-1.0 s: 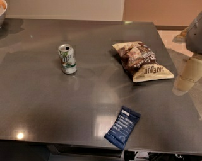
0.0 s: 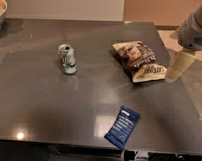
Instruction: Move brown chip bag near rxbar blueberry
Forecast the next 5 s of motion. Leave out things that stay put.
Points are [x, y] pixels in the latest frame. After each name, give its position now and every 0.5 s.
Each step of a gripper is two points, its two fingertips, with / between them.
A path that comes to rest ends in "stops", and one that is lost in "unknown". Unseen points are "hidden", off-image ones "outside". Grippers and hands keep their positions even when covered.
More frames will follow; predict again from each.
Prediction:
brown chip bag: [141, 62] [141, 62] [141, 62] [141, 62] [141, 62] [140, 61] [141, 61] [143, 62] [145, 66] [144, 70] [142, 74]
robot gripper: [169, 80]/[171, 37] [165, 77]/[170, 39] [161, 77]/[166, 44] [157, 79]/[162, 50] [154, 78]/[158, 57] [152, 75]/[154, 65] [152, 72]/[153, 66] [153, 71]/[155, 66] [157, 71]/[158, 65] [156, 74]/[157, 67] [155, 77]/[156, 70]

